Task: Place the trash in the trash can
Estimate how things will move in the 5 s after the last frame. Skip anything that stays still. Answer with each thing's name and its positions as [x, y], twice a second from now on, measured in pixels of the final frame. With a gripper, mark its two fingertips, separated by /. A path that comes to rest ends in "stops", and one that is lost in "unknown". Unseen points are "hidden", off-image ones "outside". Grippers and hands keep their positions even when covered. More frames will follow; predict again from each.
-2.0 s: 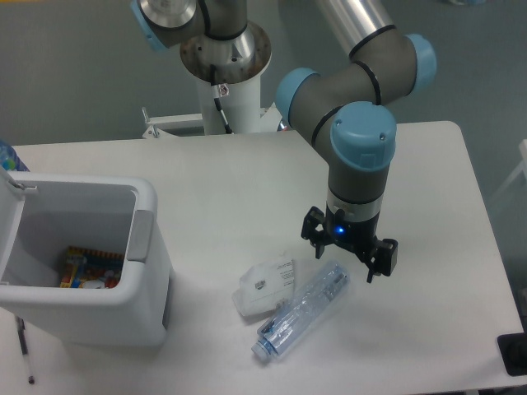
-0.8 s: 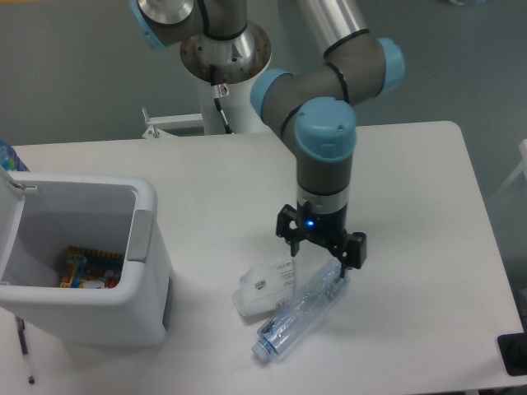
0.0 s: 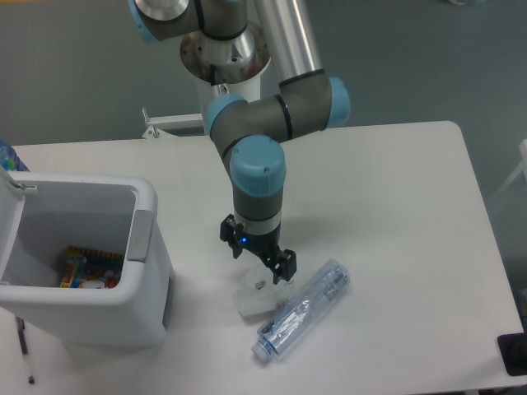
white plastic wrapper: [264, 288] [264, 288] [263, 292] [260, 293] [251, 294] [217, 292] [148, 259] [97, 242] [99, 265] stops
gripper: [273, 279]/[237, 256] [259, 276]/[247, 269] [258, 278]/[258, 278] [265, 273]/[265, 273] [261, 271]/[261, 271] [225, 269]/[225, 269] [163, 226]/[163, 226] [75, 189]/[75, 189] [86, 205]/[42, 175] [206, 267]/[145, 239] [320, 325]/[258, 312]

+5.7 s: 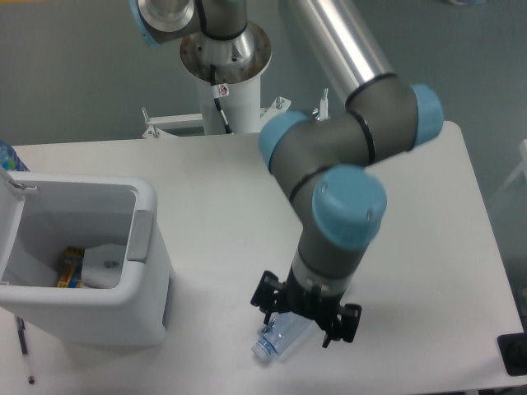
clear plastic bottle: [303, 310] [303, 310] [303, 310] [303, 311] [303, 312] [302, 312] [298, 311] [288, 325] [268, 358] [262, 345] [257, 324]
gripper: [324, 340]/[270, 319] [307, 350]/[259, 324] [290, 358]/[248, 329] [286, 359]/[247, 329] [283, 368]/[252, 343] [273, 359]/[263, 350] [267, 354]/[267, 354] [259, 357]/[259, 357] [272, 345]/[272, 345] [270, 318]/[270, 318] [268, 298]/[268, 298]

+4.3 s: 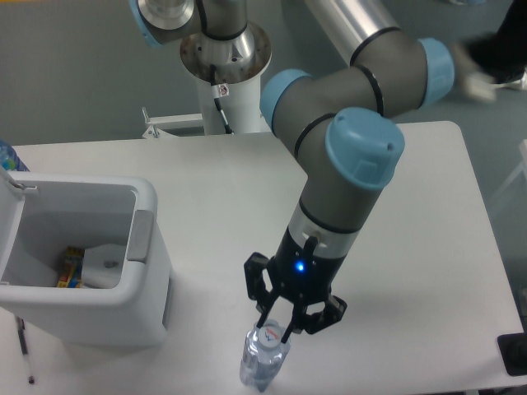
clear plastic bottle: [263, 356] [260, 332] [253, 314] [215, 263] [164, 211] [134, 213] [104, 214] [88, 228] [115, 273] [115, 277] [114, 281]
gripper: [274, 332]/[274, 332] [268, 306]/[268, 306] [268, 275]/[268, 275] [222, 212]/[222, 212] [144, 141]/[144, 141] [45, 90]/[45, 90] [35, 142]/[35, 142] [77, 197]/[73, 192] [116, 236]/[81, 195] [194, 253]/[145, 209] [337, 252]/[289, 222]

